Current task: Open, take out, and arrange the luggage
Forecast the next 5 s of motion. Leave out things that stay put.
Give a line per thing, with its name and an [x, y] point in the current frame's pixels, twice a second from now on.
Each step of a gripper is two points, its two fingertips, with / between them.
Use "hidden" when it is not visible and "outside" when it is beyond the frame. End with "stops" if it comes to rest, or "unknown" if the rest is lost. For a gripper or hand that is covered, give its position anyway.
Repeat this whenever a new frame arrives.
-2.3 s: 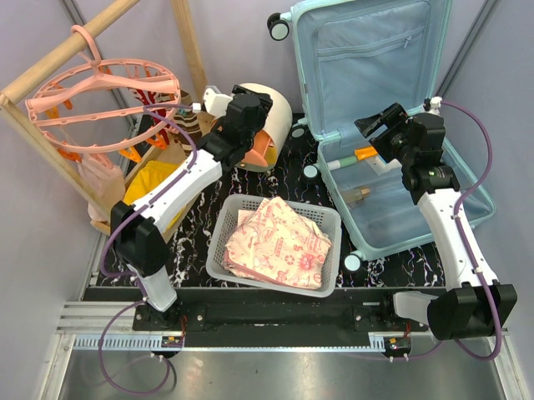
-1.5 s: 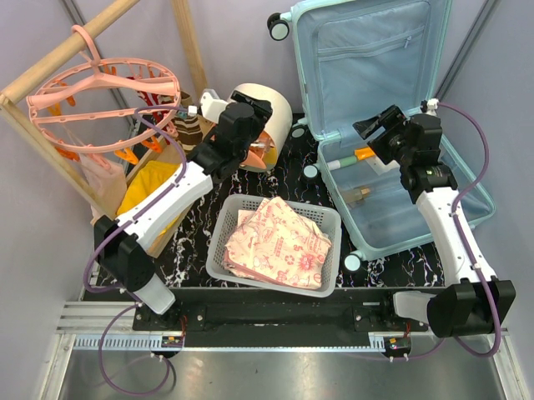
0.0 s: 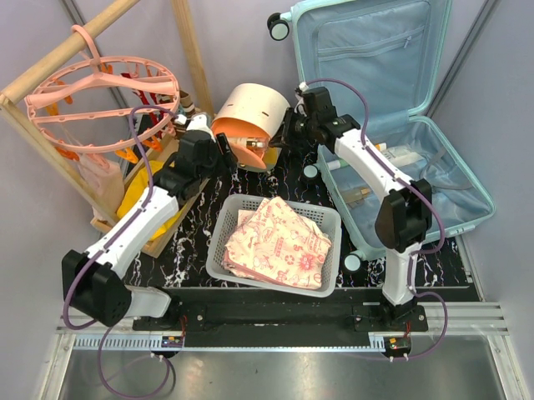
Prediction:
small glass bottle: [355, 195] [355, 195] [355, 195] [355, 195] [355, 194] [363, 181] [358, 153] [314, 143] [291, 147] [285, 148] [273, 140]
robot's left gripper: [220, 163]/[237, 159] [226, 162]/[242, 159] [221, 163]/[241, 161] [220, 167]/[242, 164] [218, 167]/[241, 164] [214, 164]/[237, 161] [227, 156]/[252, 156] [272, 139]/[289, 141] [281, 148]/[296, 149] [292, 154]/[297, 154] [287, 152]/[294, 151]
robot's right gripper: [270, 144]/[272, 145] [262, 146]/[266, 147] [355, 134]/[368, 149] [357, 177]/[365, 195] [358, 185]/[364, 197] [362, 182]/[367, 190] [369, 148]/[376, 155] [293, 128]/[298, 130] [285, 134]/[288, 136] [276, 137]/[279, 139] [275, 132]/[283, 136]

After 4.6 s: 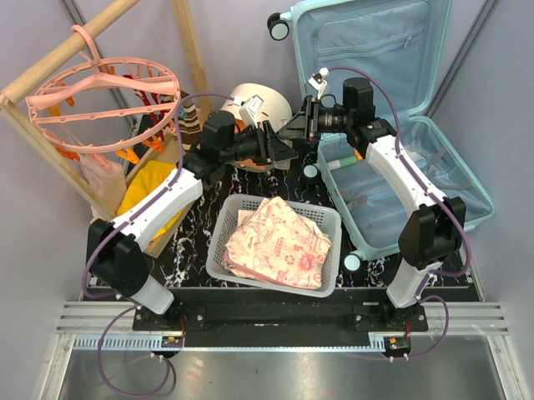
small glass bottle: [284, 148] [271, 138] [241, 122] hidden hidden hidden [241, 119] hidden hidden [238, 127] [243, 131]
pink round clip hanger: [103, 102] [103, 102] [103, 102] [92, 97] [86, 95] [83, 94] [83, 93] [83, 91] [83, 88] [87, 89] [93, 100]
robot's left gripper: [292, 154]/[298, 154] [283, 151]/[290, 150] [252, 137]/[260, 131] [246, 130]/[251, 121] [248, 130]/[253, 121] [245, 130]/[250, 117] [246, 129]/[252, 114] [245, 129]/[250, 115] [236, 130]/[241, 117] [230, 128]/[238, 110] [222, 120]/[233, 102]
robot's right gripper: [276, 137]/[279, 139] [277, 129]/[286, 134] [308, 110]/[320, 116] [309, 115]/[321, 121] stops

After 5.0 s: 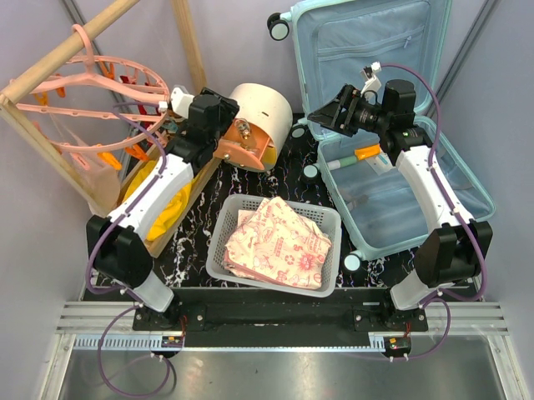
pink round clip hanger: [93, 101] [107, 101] [102, 102] stops
robot's left gripper: [221, 119]/[232, 101] [221, 108]/[235, 94] [238, 108]/[258, 104] [212, 116]/[235, 111] [207, 125]/[230, 121] [223, 132]/[245, 130] [219, 122]/[241, 118] [220, 117]/[242, 114] [227, 118]/[238, 116] [223, 116]/[233, 113] [230, 118]/[238, 114]
robot's right gripper: [309, 117]/[321, 123] [309, 120]/[318, 124] [276, 130]/[280, 131] [254, 118]/[256, 118] [237, 121]/[239, 122] [238, 115]/[240, 116] [246, 122]/[250, 123] [269, 112]/[273, 114] [275, 110]/[279, 112] [281, 110]/[285, 112] [282, 113]/[286, 115]

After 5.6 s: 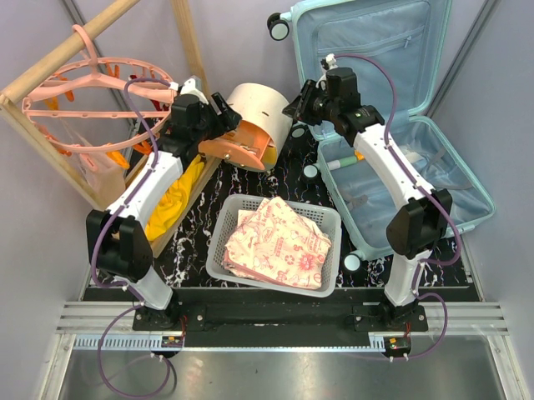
green tube with white cap: [342, 162] [342, 162] [342, 162] [342, 162] [342, 162] [342, 162] [341, 162] [333, 156] [314, 146] [295, 136] [283, 133]
robot's left gripper: [222, 125]/[240, 117] [213, 126]/[236, 118] [207, 122]/[232, 117] [229, 131]/[257, 132] [212, 147]/[238, 140] [209, 148]/[236, 140] [204, 146]/[232, 139] [203, 144]/[231, 138] [211, 143]/[239, 139] [260, 129]/[278, 130] [276, 146]/[289, 145]
robot's right gripper: [284, 112]/[290, 114] [290, 110]/[296, 112] [300, 111]/[307, 113] [360, 128]/[370, 139] [353, 151]/[360, 165] [342, 157]/[348, 170] [342, 153]/[347, 166] [346, 157]/[349, 162] [362, 122]/[367, 126] [298, 119]/[301, 120] [282, 128]/[283, 129]

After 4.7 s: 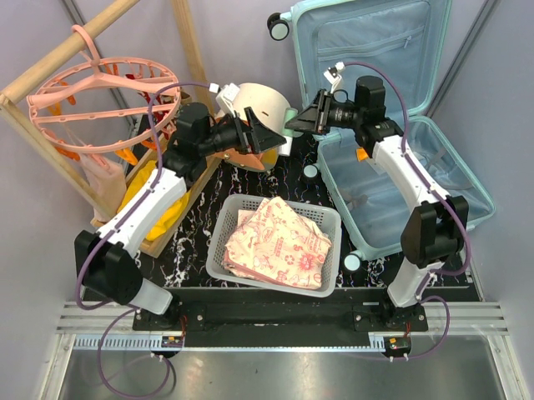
green tube with white cap: [288, 132] [279, 134] [270, 137] [247, 131] [238, 126] [237, 123] hidden [247, 130] [246, 132] hidden hidden
orange organizer drawer: [237, 147] [237, 147] [237, 147] [237, 147] [237, 147] [237, 147] [237, 147] [239, 147] [241, 147] [245, 143] [250, 137]
pink round clip hanger: [103, 102] [103, 102] [103, 102] [96, 100] [88, 96] [81, 91] [79, 87] [99, 97] [104, 102] stops
robot's left gripper: [271, 139]/[285, 139] [278, 144]/[290, 143] [283, 142]/[287, 141] [245, 136]/[250, 131] [241, 124]/[244, 116] [239, 122]/[242, 114] [238, 130]/[243, 114] [241, 111]/[255, 96] [245, 147]/[269, 148] [233, 158]/[255, 155] [245, 143]/[267, 141]
robot's right gripper: [287, 126]/[289, 127] [278, 132]/[279, 133] [277, 130]/[279, 132] [298, 111]/[306, 115] [301, 116]/[310, 118] [301, 116]/[311, 119] [302, 116]/[311, 119] [302, 116]/[311, 119] [301, 116]/[311, 119] stops

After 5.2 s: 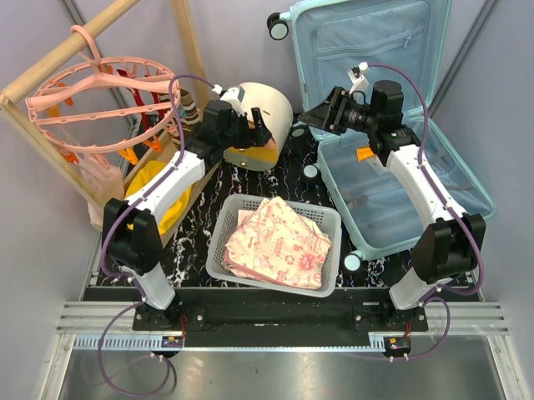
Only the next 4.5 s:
yellow organizer drawer: [251, 151] [250, 149] [250, 149] [250, 149] [250, 149] [249, 148] [246, 152] [242, 155] stops
robot's left gripper: [249, 136]/[271, 135] [245, 140]/[268, 143] [229, 156]/[247, 158] [232, 148]/[246, 150] [236, 147]/[247, 149] [239, 149]/[244, 149] [235, 157]/[240, 158] [231, 165]/[237, 166] [231, 169]/[236, 170] [216, 160]/[240, 164]
robot's right gripper: [300, 119]/[309, 122] [299, 118]/[309, 121] [299, 117]/[306, 121] [299, 117]/[306, 121] [299, 116]/[307, 120] [299, 115]/[307, 119] [300, 116]/[307, 119] [300, 121]/[307, 126] [300, 122]/[308, 127] [354, 115]/[362, 125]

